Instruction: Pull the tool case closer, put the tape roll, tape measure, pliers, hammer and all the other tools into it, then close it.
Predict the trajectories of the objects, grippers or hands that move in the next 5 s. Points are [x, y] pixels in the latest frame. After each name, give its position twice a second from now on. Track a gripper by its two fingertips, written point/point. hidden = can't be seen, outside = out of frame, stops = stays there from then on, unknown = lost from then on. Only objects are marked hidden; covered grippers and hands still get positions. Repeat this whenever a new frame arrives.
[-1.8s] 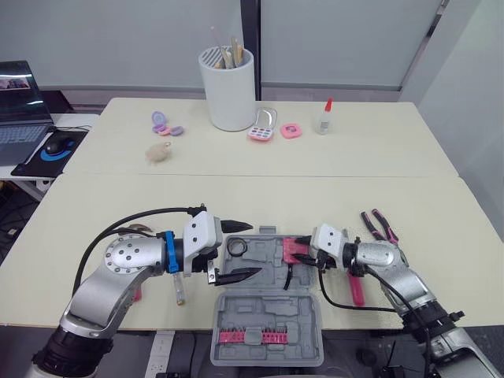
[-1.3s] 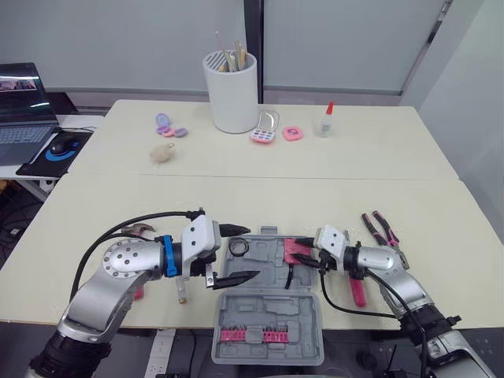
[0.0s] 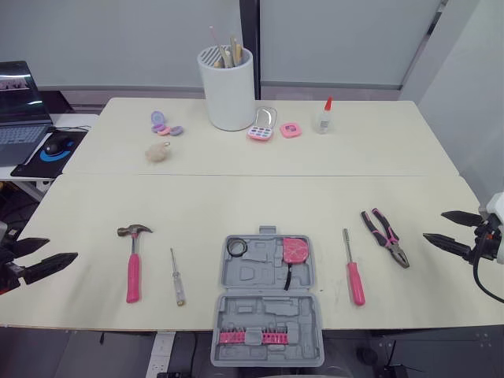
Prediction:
pink and black pliers: [386, 236] [386, 236] [386, 236] [386, 236] [386, 236] [384, 236] [349, 237] [292, 239] [271, 262] [260, 272] [258, 272]
left gripper: [50, 240]/[78, 254] [61, 233]/[89, 246] [220, 171]/[235, 204] [272, 207]/[279, 254] [275, 207]/[282, 254] [275, 205]/[282, 252] [254, 217]/[257, 265] [217, 239]/[214, 288] [202, 252]/[195, 304] [193, 257]/[186, 311] [192, 256]/[185, 309]
right gripper: [441, 214]/[423, 235] [443, 215]/[424, 235] [439, 244]/[417, 265] [415, 242]/[394, 260] [402, 240]/[380, 255] [398, 244]/[385, 252] [365, 241]/[359, 250] [313, 235]/[310, 250] [292, 259]/[290, 270] [280, 269]/[278, 278] [276, 269]/[275, 278]

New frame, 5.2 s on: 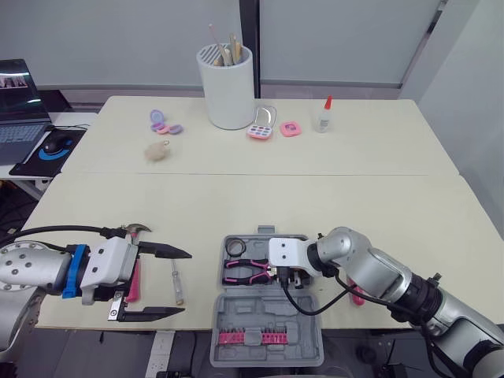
left gripper: [192, 256]/[185, 309] [191, 253]/[185, 306] [193, 253]/[187, 305] [195, 253]/[189, 304] [197, 251]/[192, 302] [187, 239]/[191, 283] [97, 236]/[117, 266] [67, 248]/[90, 270] [106, 246]/[124, 269] [190, 288]/[192, 297] [210, 298]/[211, 300]
right gripper: [275, 269]/[273, 278] [277, 265]/[275, 286] [269, 266]/[268, 280] [261, 266]/[262, 274] [254, 266]/[257, 272] [276, 232]/[275, 240] [367, 208]/[363, 242] [395, 218]/[389, 248] [380, 229]/[375, 257] [330, 267]/[330, 280] [327, 289]/[326, 291]

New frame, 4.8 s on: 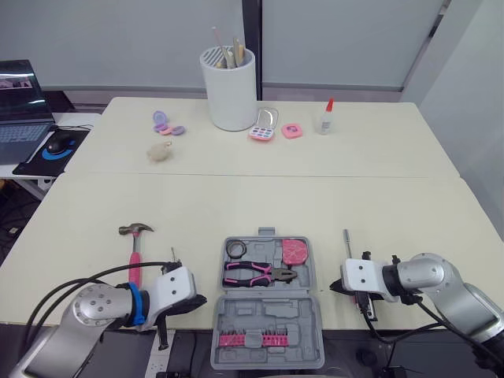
grey tool case: [266, 299] [266, 299] [269, 295] [269, 277] [270, 260] [271, 254] stops
pink and black pliers: [257, 274] [257, 274] [261, 270] [260, 254] [261, 240] [262, 234] stops
pink tape measure: [294, 251] [294, 251] [298, 250] [297, 235] [295, 222] [295, 217] stops
black tape roll: [235, 249] [235, 249] [240, 245] [241, 230] [242, 219] [243, 214] stops
left gripper: [206, 298]/[207, 301] [217, 298]/[217, 300] [220, 292]/[220, 295] [222, 272]/[222, 275] [224, 256]/[224, 260] [227, 251]/[227, 254] stops
right gripper: [330, 286]/[329, 288] [321, 293]/[320, 296] [312, 287]/[310, 290] [308, 270]/[307, 271] [307, 254]/[305, 255] [308, 246]/[306, 248] stops

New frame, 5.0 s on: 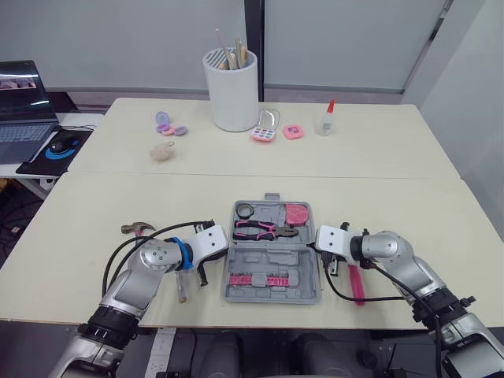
left gripper: [228, 249]/[228, 252] [213, 232]/[214, 235] [94, 221]/[120, 240] [58, 232]/[86, 244] [61, 231]/[91, 244] [80, 250]/[109, 263] [120, 285]/[151, 295] [151, 284]/[185, 288] [161, 269]/[195, 269] [166, 273]/[190, 272] [173, 271]/[180, 270]
right gripper: [309, 244]/[307, 246] [329, 235]/[328, 237] [386, 201]/[378, 224] [413, 211]/[399, 235] [410, 212]/[396, 237] [369, 209]/[361, 238] [299, 204]/[303, 243] [284, 209]/[290, 251] [289, 211]/[290, 251] [291, 210]/[291, 250] [291, 215]/[292, 255]

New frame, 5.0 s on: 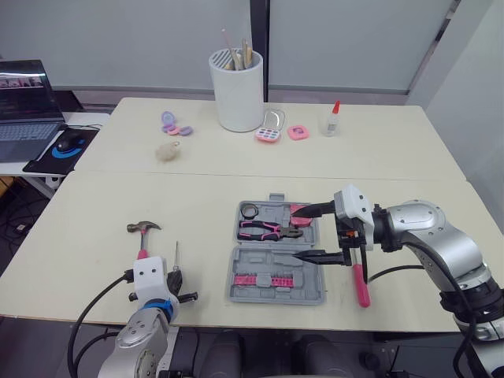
clear-handled tester screwdriver: [176, 272] [161, 262] [222, 256] [259, 253] [261, 252] [263, 251] [264, 251] stops
left gripper: [173, 271]/[180, 270] [158, 261]/[165, 263] [213, 253]/[217, 259] [248, 249]/[250, 256] [252, 248]/[254, 255] [257, 248]/[258, 255] [258, 248]/[259, 254] [258, 247]/[259, 254] [259, 245]/[260, 254] [265, 244]/[266, 249] [267, 247]/[268, 250]
right gripper: [291, 215]/[292, 255] [300, 217]/[300, 257] [306, 221]/[304, 261] [311, 225]/[307, 265] stops

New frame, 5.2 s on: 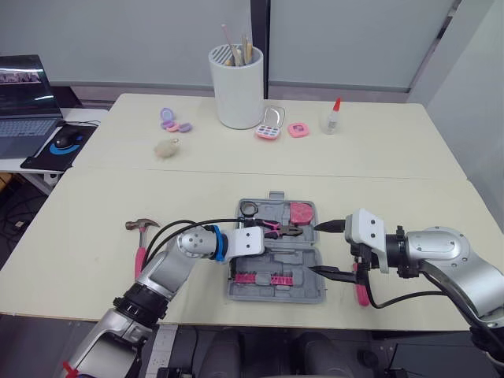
left gripper: [266, 250]/[267, 252] [269, 249]/[269, 252] [178, 241]/[190, 249] [87, 233]/[110, 246] [54, 230]/[82, 244] [59, 243]/[89, 254] [81, 262]/[113, 265] [109, 248]/[142, 246] [119, 239]/[153, 235] [126, 234]/[150, 231] [135, 233]/[141, 232]
right gripper: [313, 228]/[307, 267] [313, 228]/[308, 267] [358, 220]/[349, 253] [402, 211]/[390, 238] [416, 205]/[402, 231] [388, 192]/[377, 221] [316, 159]/[309, 197] [271, 139]/[266, 186] [265, 132]/[258, 180] [269, 139]/[262, 186] [270, 142]/[263, 187]

